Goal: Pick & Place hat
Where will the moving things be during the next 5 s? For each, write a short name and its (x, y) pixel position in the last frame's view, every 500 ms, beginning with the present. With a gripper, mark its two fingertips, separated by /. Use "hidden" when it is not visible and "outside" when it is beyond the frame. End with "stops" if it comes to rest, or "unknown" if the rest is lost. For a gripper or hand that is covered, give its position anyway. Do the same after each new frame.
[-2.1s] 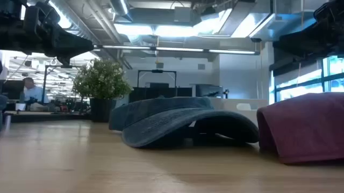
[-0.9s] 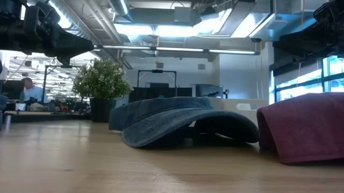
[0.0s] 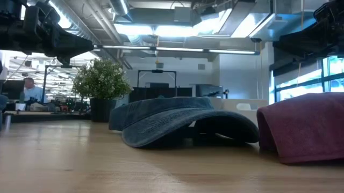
robot's left gripper: (94, 48)/(92, 45) (94, 48)/(92, 45) (94, 48)/(92, 45) (94, 48)/(92, 45) (94, 48)/(92, 45) (94, 48)/(92, 45) (94, 49)/(90, 41) (106, 40)/(103, 31) (157, 67)/(155, 61) (171, 121)/(172, 119) (162, 137)/(162, 138)
robot's right gripper: (278, 41)/(272, 46) (278, 41)/(272, 46) (278, 41)/(272, 46) (278, 41)/(272, 46) (278, 41)/(272, 46) (278, 41)/(272, 45) (278, 41)/(272, 46) (276, 42)/(272, 46) (273, 46)/(270, 50) stops

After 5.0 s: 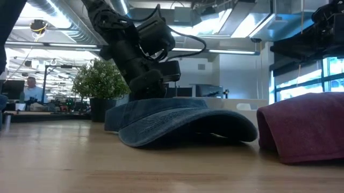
dark washed denim cap: (179, 122) (172, 121) (166, 95) (178, 40) (178, 67) (181, 82) (185, 93) stops
robot's left gripper: (162, 137)/(162, 138) (163, 128)/(163, 128) (172, 54)/(173, 53) (173, 14)/(173, 13) (179, 44)/(179, 43) (182, 69)/(183, 67) (182, 72)/(183, 70) (181, 72)/(185, 67) (182, 47)/(186, 39) (192, 34)/(193, 26) (193, 35)/(194, 27)
robot's right gripper: (273, 46)/(270, 49) (273, 46)/(270, 49) (273, 46)/(270, 49) (273, 46)/(270, 49) (273, 46)/(270, 49) (273, 46)/(270, 49) (273, 46)/(270, 49) (273, 46)/(270, 49) (281, 31)/(273, 38) (292, 64)/(287, 73) (314, 93)/(312, 103)

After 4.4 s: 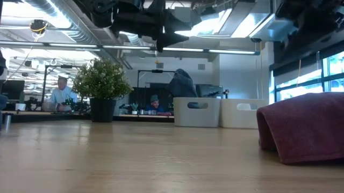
maroon cap: (312, 128) (312, 127) (312, 127) (311, 126) (286, 88) (254, 36) (241, 41) (232, 60) (224, 79) (226, 89) (226, 96)
robot's left gripper: (190, 37)/(191, 28) (193, 33)/(194, 25) (192, 38)/(193, 30) (192, 38)/(193, 30) (187, 28)/(187, 19) (181, 19)/(181, 9) (178, 9)/outside (171, 16)/(172, 7) (170, 19)/(171, 10) (169, 21)/(171, 13) (168, 23)/(170, 16)
robot's right gripper: (285, 56)/(279, 63) (314, 87)/(312, 98) (323, 123)/(319, 128) (317, 127)/(317, 127) (270, 56)/(270, 56) (256, 5)/(256, 5) (242, 6)/(242, 6) (229, 41)/(229, 41) (225, 68)/(225, 68) (225, 79)/(225, 79) (223, 83)/(221, 80)

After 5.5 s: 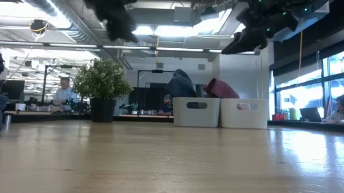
blue cap: (2, 112) (2, 112) (2, 112) (2, 112) (2, 112) (5, 112) (32, 111) (118, 56) (145, 33) (172, 30) (182, 37)
robot's left gripper: (135, 41)/(134, 30) (25, 50)/(22, 34) outside outside outside outside (27, 99)/(27, 98) (123, 14)/(123, 14) outside outside (181, 14)/(181, 14)
robot's right gripper: (225, 54)/(223, 54) (226, 59)/(222, 59) (224, 60)/(221, 61) (220, 56)/(218, 57) (221, 56)/(218, 57) (221, 56)/(218, 57) (221, 56)/(218, 57) (222, 53)/(218, 56) (224, 55)/(220, 57) (222, 49)/(217, 52) (229, 65)/(225, 67)

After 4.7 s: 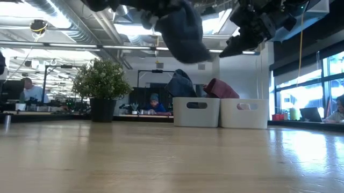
maroon cap: (226, 96) (226, 96) (226, 96) (226, 96) (227, 95) (229, 95) stops
blue cap: (183, 33) (181, 39) (178, 45) (176, 51) (187, 59) (197, 65) (205, 68) (203, 68) (198, 70) (193, 72) (190, 74)
robot's left gripper: (180, 8)/(180, 8) (187, 13)/(187, 13) (183, 22)/(183, 22) (178, 22)/(178, 22) (186, 37)/(186, 37) (204, 41)/(204, 41) (211, 45)/(212, 44) (208, 44)/(208, 44) (199, 38)/(200, 38) (187, 43)/(188, 43) (189, 55)/(190, 55)
robot's right gripper: (225, 54)/(221, 58) (232, 68)/(229, 70) (239, 72)/(235, 74) (241, 73)/(236, 75) (240, 72)/(236, 75) (240, 72)/(236, 75) (241, 73)/(237, 75) (243, 74)/(239, 76) stops

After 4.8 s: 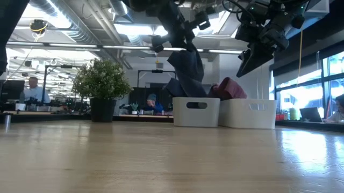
blue cap: (189, 73) (191, 76) (193, 78) (193, 79) (193, 79) (195, 81) (196, 83) (198, 85) stops
robot's left gripper: (189, 48)/(190, 47) (192, 58)/(193, 57) (196, 58)/(197, 57) (194, 51)/(201, 48) (180, 59)/(188, 57) (182, 84)/(190, 82) (186, 84)/(193, 83) (183, 62)/(189, 61) (151, 45)/(153, 41) (114, 52)/(112, 47) (104, 48)/(102, 43)
robot's right gripper: (244, 74)/(239, 77) (244, 74)/(239, 77) (244, 74)/(239, 77) (244, 74)/(240, 77) (245, 75)/(241, 78) (242, 73)/(238, 76) (238, 71)/(234, 73) (235, 61)/(231, 65) (248, 52)/(243, 59) (256, 66)/(252, 72) (261, 61)/(257, 67)

